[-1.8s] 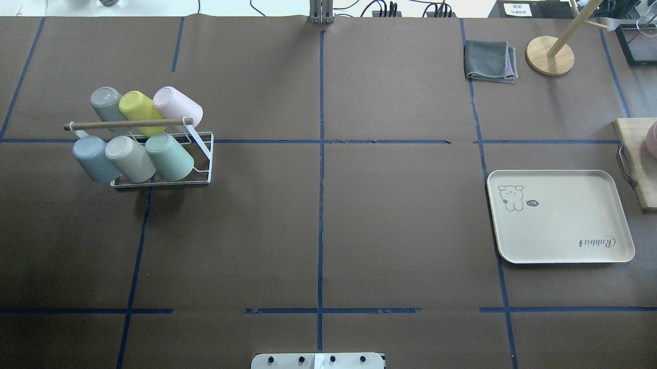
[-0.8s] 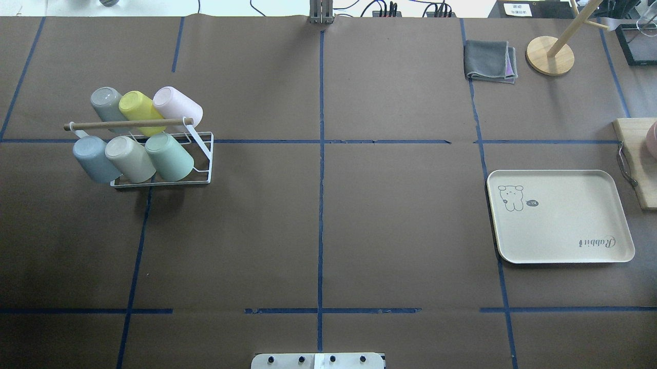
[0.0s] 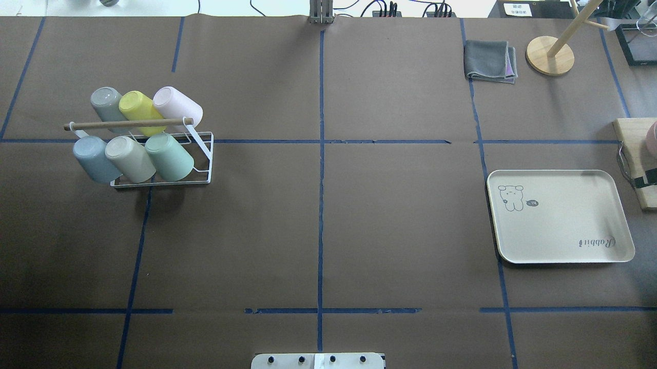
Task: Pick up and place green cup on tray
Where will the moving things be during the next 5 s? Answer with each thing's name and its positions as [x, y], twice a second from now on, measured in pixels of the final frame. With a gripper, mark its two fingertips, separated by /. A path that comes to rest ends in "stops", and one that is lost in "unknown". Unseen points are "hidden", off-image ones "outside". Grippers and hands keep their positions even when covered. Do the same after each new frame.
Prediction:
cream rectangular tray: [560, 216] [560, 216] [560, 216] [560, 224] [556, 226] [547, 223] [504, 197] [432, 168] [334, 171] [321, 197] [321, 203]
robot's right gripper: [626, 191]/outside [610, 206]/[633, 204] [608, 213]/[625, 212] [615, 216]/[621, 215] [616, 216]/[618, 216] [601, 206]/[602, 206] [557, 177]/[559, 177] [471, 158]/[472, 158] [400, 171]/[402, 171] [385, 196]/[386, 196] [385, 201]/[387, 201]

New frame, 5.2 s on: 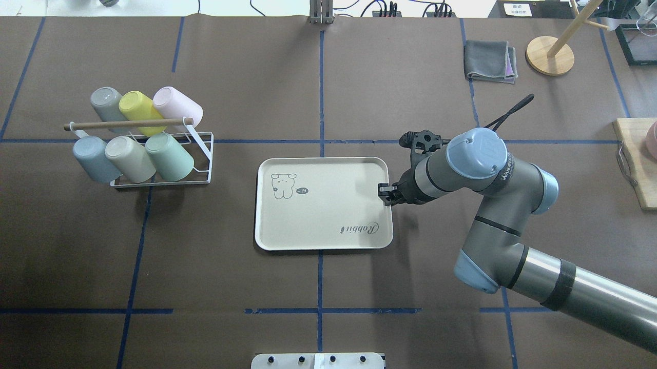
robot's left gripper: outside outside outside outside outside outside outside outside outside outside [50, 33]/[77, 67]
robot's right gripper: [387, 201]/[389, 201] [390, 201]/[392, 201] [380, 190]/[407, 193] [409, 160]/[447, 163] [490, 122]/[531, 115] [614, 120]/[654, 103] outside outside stops

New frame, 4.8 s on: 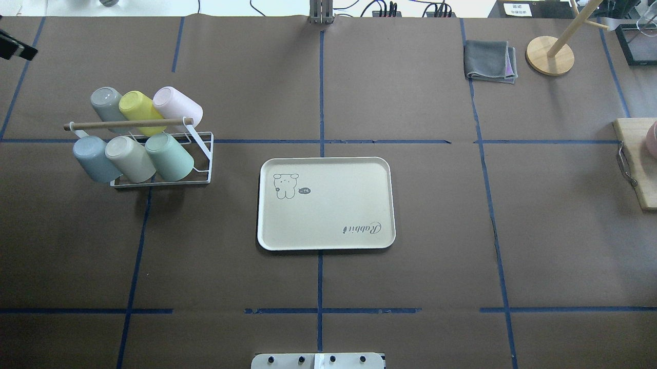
robot's left gripper: outside/[30, 55] [99, 60]/[120, 97] [116, 91]/[117, 139] [127, 102]/[109, 149] [151, 128]/[123, 169] [167, 144]/[136, 180] [177, 145]/[148, 179] [186, 146]/[159, 177] stops

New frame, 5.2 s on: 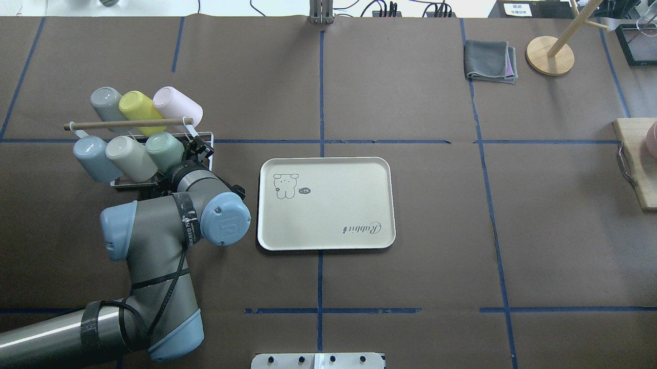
green cup: [169, 157] [163, 147] [152, 132] [136, 123] [124, 117] hidden hidden [269, 122] [287, 123] [303, 135] [311, 154]
robot's left gripper: [185, 145]/[162, 173] [179, 139]/[162, 161] [172, 127]/[155, 150] [162, 119]/[143, 145] [157, 111]/[142, 143] [183, 112]/[181, 148] [213, 109]/[227, 146] [245, 105]/[273, 132] [287, 104]/[314, 119] [295, 114]/[316, 128] [298, 137]/[317, 153]

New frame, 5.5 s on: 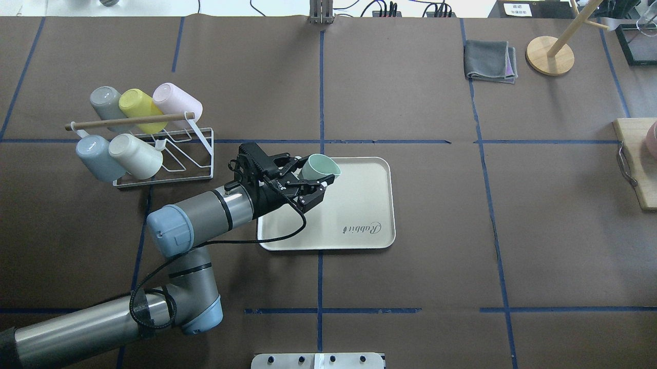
robot's left gripper: [316, 160]/[334, 178] [328, 162]/[346, 181] [320, 162]/[341, 185] [314, 163]/[336, 186] [313, 162]/[334, 186] [311, 161]/[335, 187] [309, 132]/[335, 160] [287, 86]/[317, 116] [252, 78]/[279, 115] [196, 76]/[220, 116] [99, 55]/[129, 92]

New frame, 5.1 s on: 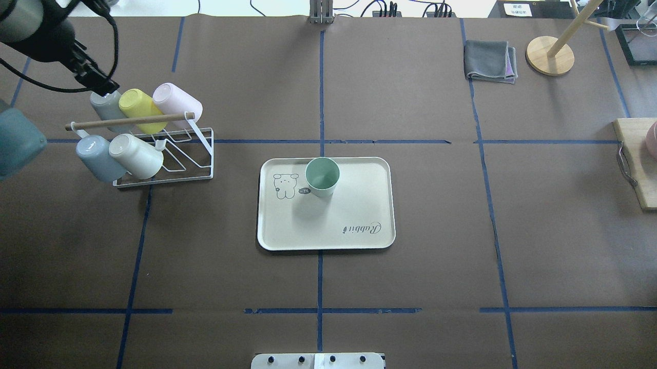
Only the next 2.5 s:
robot's left gripper: [80, 52]/[112, 87] outside outside outside outside outside

